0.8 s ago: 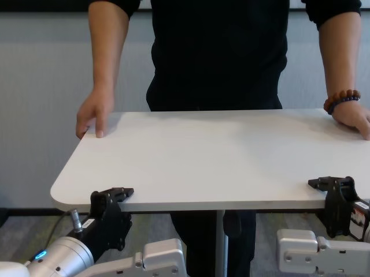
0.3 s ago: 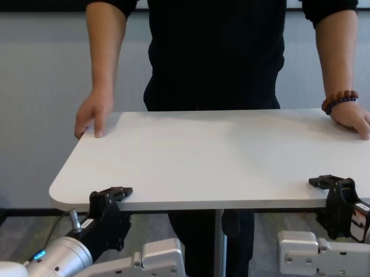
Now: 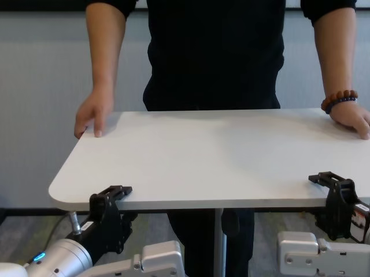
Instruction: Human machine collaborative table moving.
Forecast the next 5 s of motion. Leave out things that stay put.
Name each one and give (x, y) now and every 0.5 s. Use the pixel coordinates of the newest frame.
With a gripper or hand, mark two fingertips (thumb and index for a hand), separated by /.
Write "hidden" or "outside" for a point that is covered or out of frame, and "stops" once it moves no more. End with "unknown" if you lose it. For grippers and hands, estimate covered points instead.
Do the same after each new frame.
white table: (219, 161) (219, 160) (219, 159) (219, 160) (218, 159) (219, 160) (219, 160) (220, 165) (221, 172) (219, 186) (217, 187)
left gripper: (131, 189)/(136, 214) (130, 186)/(138, 223) (123, 173)/(133, 218) (118, 180)/(128, 228) (106, 181)/(123, 232) (124, 181)/(152, 239) (141, 163)/(175, 222) (149, 128)/(184, 187) (151, 124)/(184, 176) (136, 142)/(168, 184) (115, 118)/(150, 160)
right gripper: (309, 178)/(309, 207) (310, 171)/(307, 214) (307, 170)/(305, 217) (306, 178)/(302, 228) (299, 176)/(287, 230) (284, 175)/(257, 228) (271, 148)/(233, 196) (260, 116)/(218, 158) (259, 100)/(215, 136) (258, 107)/(214, 136) (240, 92)/(196, 123)
hand on the left: (98, 136)/(79, 137) (99, 134)/(79, 137) (98, 135)/(78, 137) (99, 135)/(79, 137) (101, 133)/(82, 136) (103, 133)/(82, 137) (103, 134)/(82, 138) (101, 136)/(80, 139) (98, 140)/(78, 143) (87, 149)/(66, 153) (89, 147)/(69, 151)
hand on the right: (365, 138)/(369, 137) (365, 138)/(369, 137) (364, 137)/(369, 137) (358, 134)/(369, 137) (357, 134)/(369, 137) (358, 135)/(369, 137) (359, 135)/(369, 136) (360, 136)/(369, 138) (362, 139)/(369, 141) (366, 149)/(369, 151) (362, 148)/(369, 150)

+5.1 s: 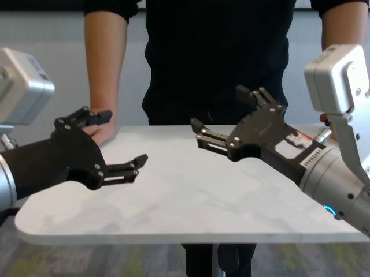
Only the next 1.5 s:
white table: (217, 186) (219, 169) (219, 175) (217, 188)
hand on the left: (90, 146)/(71, 149) (94, 138)/(75, 141) (93, 140)/(75, 142) (91, 147)/(72, 149)
hand on the right: (360, 147)/(369, 149) (354, 139)/(369, 142) (356, 144)/(369, 146) (358, 152)/(369, 154)

